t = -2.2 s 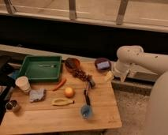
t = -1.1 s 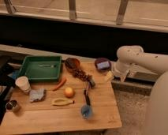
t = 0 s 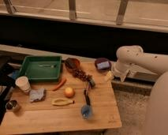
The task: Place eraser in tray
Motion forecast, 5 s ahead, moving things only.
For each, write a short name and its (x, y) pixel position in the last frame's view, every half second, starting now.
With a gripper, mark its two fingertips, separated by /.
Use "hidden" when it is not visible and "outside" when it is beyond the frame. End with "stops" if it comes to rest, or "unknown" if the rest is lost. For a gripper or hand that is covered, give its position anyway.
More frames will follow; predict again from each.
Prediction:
robot's right gripper: (107, 81)/(122, 80) (100, 73)/(114, 70) (87, 70)/(101, 64) (87, 71)/(101, 65) (75, 68)/(88, 61) (68, 63)/(80, 56) (67, 62)/(79, 55) (67, 62)/(78, 57) (66, 62)/(77, 57) (66, 62)/(77, 57) (62, 62)/(73, 57)

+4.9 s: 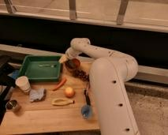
dark rectangular eraser: (70, 64) (70, 64) (70, 64) (70, 64) (70, 64) (71, 64) (71, 64) (72, 63) (70, 62) (64, 61) (54, 59)
robot's right gripper: (62, 62)/(73, 57) (60, 63)/(71, 58) (64, 62)/(74, 57) (66, 61)/(76, 57) (64, 62)/(74, 58) (65, 63)/(70, 61) (68, 61)/(69, 61) (69, 59)/(69, 59) (67, 58)/(67, 57) (61, 56)/(61, 55) (49, 55)/(50, 54)

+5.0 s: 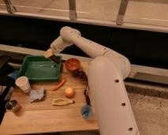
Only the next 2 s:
dark rectangular eraser: (54, 59) (54, 59) (47, 61) (41, 66) (42, 68)
robot's right gripper: (49, 55)/(50, 54) (49, 55)/(49, 54) (42, 57)/(42, 56) (34, 63)/(35, 62) (34, 68)/(40, 61)

